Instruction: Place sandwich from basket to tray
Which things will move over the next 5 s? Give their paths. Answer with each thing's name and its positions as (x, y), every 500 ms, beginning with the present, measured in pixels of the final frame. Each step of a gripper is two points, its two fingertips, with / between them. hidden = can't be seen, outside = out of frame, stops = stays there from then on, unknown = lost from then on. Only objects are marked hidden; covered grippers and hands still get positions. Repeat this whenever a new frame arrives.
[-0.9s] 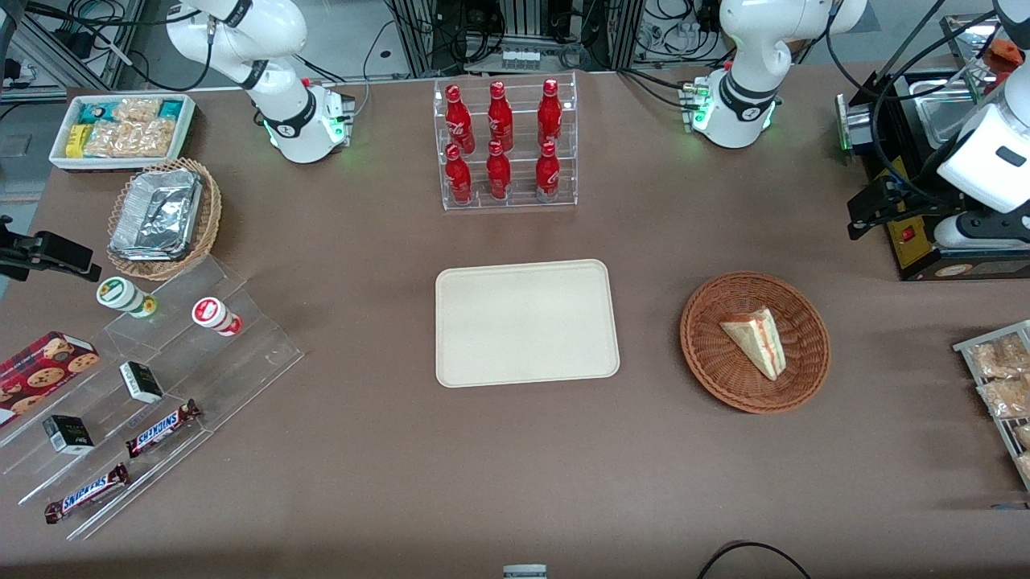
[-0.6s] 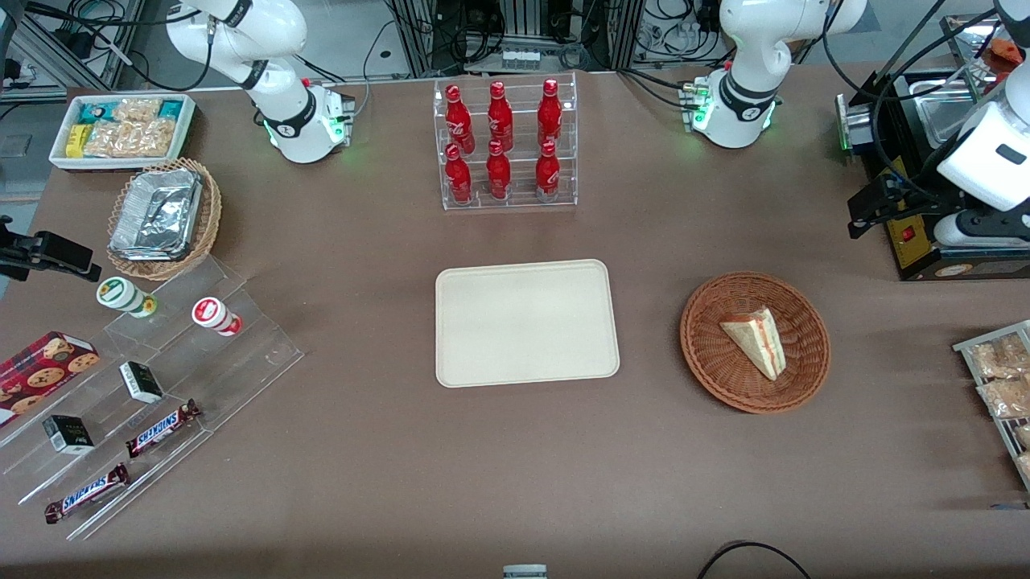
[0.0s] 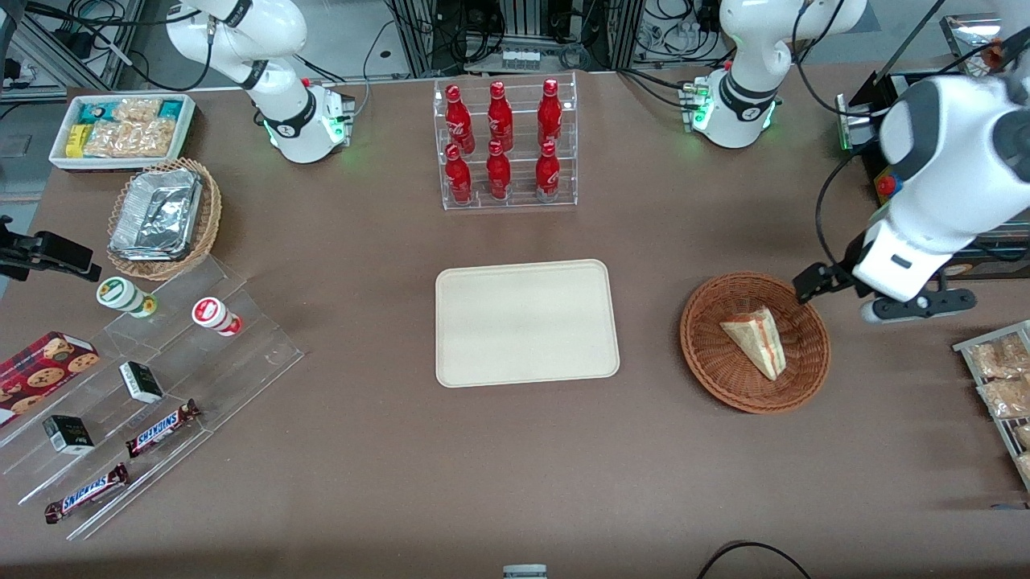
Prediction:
triangular sandwich: (756, 341) (756, 341) (757, 344) (758, 346) (727, 340) (665, 326) (594, 319) (523, 314) stops
gripper: (802, 297)/(857, 290) (769, 322)/(806, 302) (748, 335)/(780, 313) (744, 336)/(766, 321) (758, 330)/(768, 324) (668, 309)/(678, 307) (566, 292)/(576, 291) (521, 297)/(529, 297) (515, 299)/(533, 298) (502, 299)/(547, 293) (580, 288)/(633, 272)

